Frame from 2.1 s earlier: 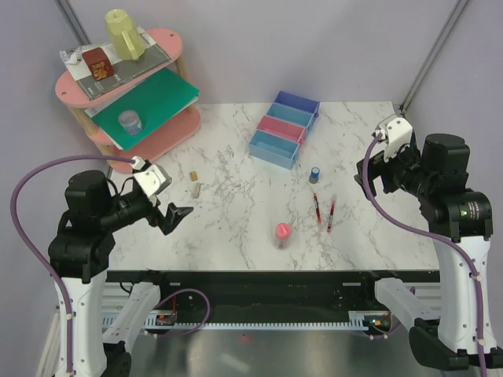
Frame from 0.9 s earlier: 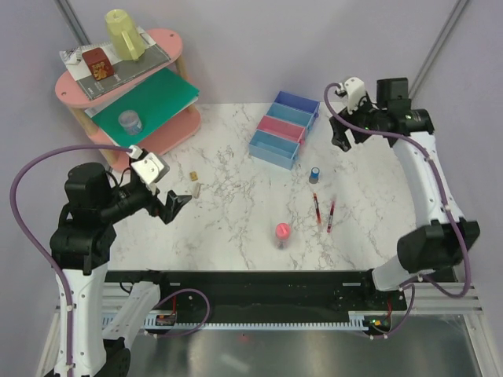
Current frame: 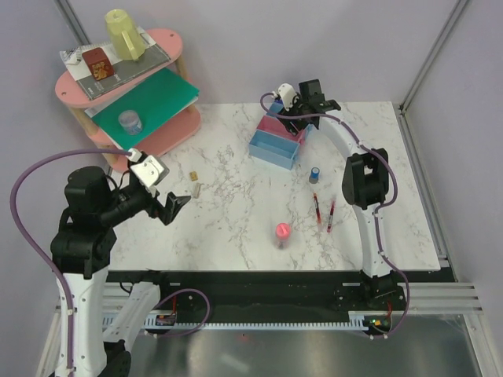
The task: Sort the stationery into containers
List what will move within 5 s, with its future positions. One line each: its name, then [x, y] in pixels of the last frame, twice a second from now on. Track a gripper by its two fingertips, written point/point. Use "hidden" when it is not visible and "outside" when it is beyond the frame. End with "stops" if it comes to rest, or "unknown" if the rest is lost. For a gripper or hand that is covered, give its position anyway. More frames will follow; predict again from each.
blue and pink four-bin organizer: [284, 130] [283, 130] [283, 133] [282, 138] [281, 143] [276, 147] [271, 150] stops
robot's left gripper: [167, 170]/[190, 195] [165, 174]/[189, 199] [165, 176]/[189, 202] [166, 179]/[189, 205] [168, 183]/[191, 210] [170, 187]/[191, 215] [171, 189]/[192, 218] [175, 188]/[194, 216] [181, 189]/[198, 215] stops
robot's right gripper: [288, 130]/[298, 118] [291, 128]/[297, 122] [294, 131]/[294, 131] [287, 145]/[287, 145] [283, 148]/[283, 148] [272, 153]/[272, 153] [261, 154]/[273, 153] [289, 162]/[300, 154] [312, 181]/[323, 173] [311, 182]/[322, 175] [310, 173]/[316, 169]

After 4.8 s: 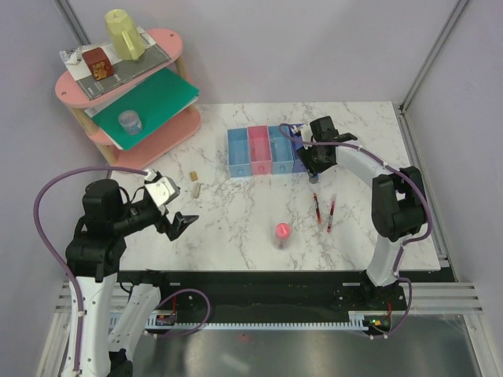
small blue-capped bottle: [314, 175] [314, 175] [308, 153] [287, 132] [276, 136] [277, 135] stops
robot's left gripper: [180, 189]/[198, 215] [181, 188]/[198, 214] [180, 189]/[198, 215] [180, 189]/[197, 216] [179, 189]/[197, 215] [168, 181]/[190, 205] [158, 164]/[183, 183] [145, 152]/[172, 167] [128, 144]/[158, 154] [124, 143]/[154, 148] [123, 159]/[154, 157]
robot's right gripper: [310, 175]/[320, 168] [310, 173]/[315, 169] [306, 153]/[312, 150] [286, 128]/[291, 124] [273, 134]/[278, 131] [274, 132]/[279, 129] [275, 132]/[280, 129] [275, 135]/[283, 128] [282, 124]/[294, 117] [318, 145]/[332, 138] [324, 158]/[338, 150]

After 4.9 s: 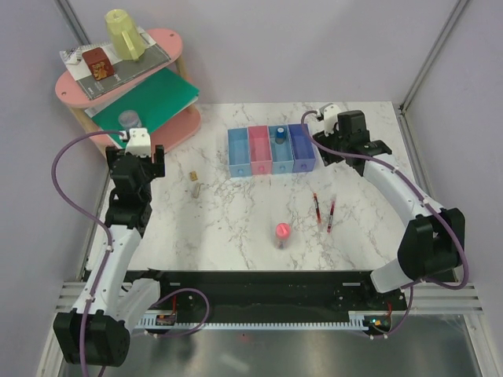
robot's left gripper: [121, 157]/[152, 155] [119, 154]/[149, 150] [122, 149]/[150, 144] [122, 146]/[150, 141] [121, 145]/[149, 139] [122, 143]/[150, 138] [121, 140]/[149, 135] [118, 138]/[146, 132] [116, 137]/[144, 131] [114, 133]/[142, 127] [115, 132]/[142, 126]
robot's right gripper: [323, 156]/[337, 148] [329, 165]/[343, 157] [330, 166]/[345, 158] [332, 167]/[347, 160] [334, 167]/[349, 159] stops

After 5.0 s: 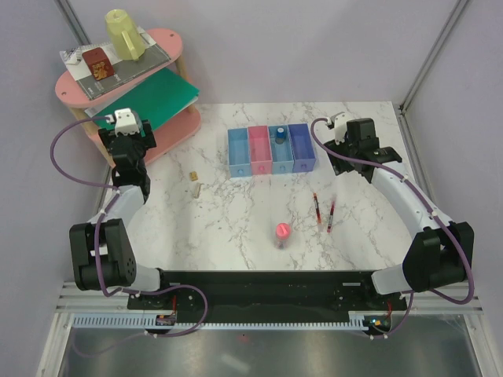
clear round jar of paper clips: [130, 122] [130, 122] [130, 122] hidden hidden hidden hidden [154, 150] [170, 161] [181, 172] [193, 182]
robot's left gripper: [115, 133]/[142, 127] [114, 130]/[142, 124] [115, 129]/[142, 124] [114, 128]/[142, 123] [119, 124]/[134, 121] [122, 133]/[137, 131] [131, 142]/[147, 142] [144, 149]/[159, 153] [161, 160]/[175, 168] [175, 169]/[187, 181] [184, 177]/[194, 191]
robot's right gripper: [335, 165]/[351, 158] [336, 164]/[351, 157] [336, 165]/[351, 157] [335, 165]/[351, 157] [336, 165]/[351, 157] [334, 165]/[350, 158] [333, 165]/[349, 158] [333, 165]/[348, 158] [327, 170]/[341, 161] [298, 174]/[305, 162] [271, 194]/[273, 182]

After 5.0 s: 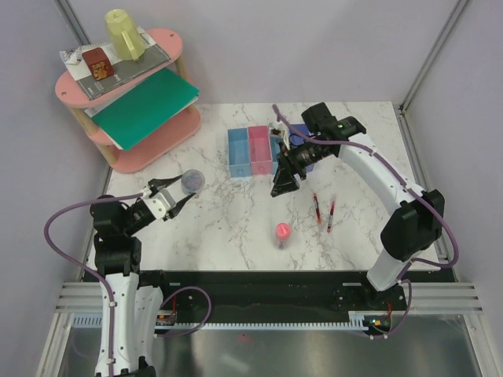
clear round jar of paper clips: [193, 181] [197, 190] [201, 196] hidden hidden hidden hidden hidden [200, 189] [197, 186] [194, 182]
robot's left gripper: [184, 177]/[194, 191] [190, 187]/[198, 202] [194, 191]/[201, 206] [199, 192]/[204, 208] [201, 194]/[206, 210] [202, 196]/[207, 212] [201, 198]/[206, 214] [197, 194]/[204, 209] [191, 184]/[199, 199] [190, 179]/[199, 194] [188, 176]/[197, 190]
robot's right gripper: [271, 194]/[273, 182] [276, 199]/[280, 177] [249, 191]/[246, 163] [229, 205]/[222, 177] [219, 210]/[211, 182] [216, 211]/[207, 183] [214, 213]/[206, 184] [218, 201]/[216, 170] [209, 196]/[217, 170] [186, 190]/[199, 167] [188, 189]/[202, 166]

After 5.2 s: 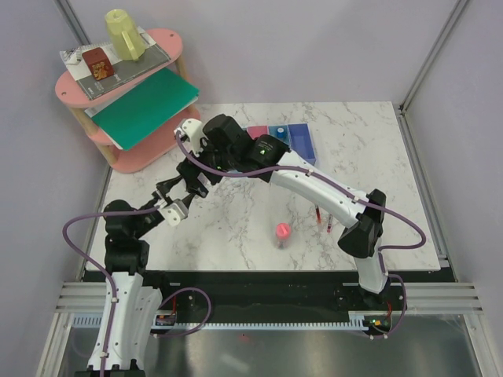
clear round jar of paper clips: [193, 181] hidden hidden hidden hidden hidden hidden [283, 152] hidden hidden hidden
robot's left gripper: [187, 175]/[197, 189] [186, 174]/[196, 188] [183, 172]/[198, 192] [182, 181]/[200, 207] [179, 175]/[199, 198] [178, 174]/[198, 195] [176, 168]/[196, 188] [179, 175]/[198, 193] [185, 179]/[200, 190] [190, 180]/[205, 191] [188, 182]/[200, 189]
robot's right gripper: [188, 190]/[203, 167] [187, 190]/[200, 171] [189, 188]/[199, 172] [202, 165]/[213, 150] [266, 130]/[278, 119] [275, 143]/[285, 132] [278, 152]/[287, 141] [276, 149]/[289, 135] [270, 162]/[281, 141] [282, 198]/[289, 176] [281, 200]/[288, 178]

